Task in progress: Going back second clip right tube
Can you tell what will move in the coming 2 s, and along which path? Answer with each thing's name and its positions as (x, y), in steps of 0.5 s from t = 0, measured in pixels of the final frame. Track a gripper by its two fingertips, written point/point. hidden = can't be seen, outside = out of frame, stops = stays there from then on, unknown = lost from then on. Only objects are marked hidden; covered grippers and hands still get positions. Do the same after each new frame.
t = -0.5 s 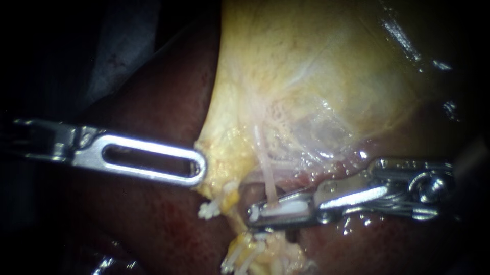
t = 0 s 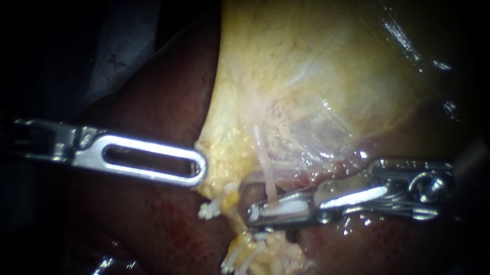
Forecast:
right gripper: (250, 209)/(248, 225) (255, 200)/(253, 239) (257, 192)/(258, 237) (292, 175)/(296, 223) (308, 141)/(314, 195)

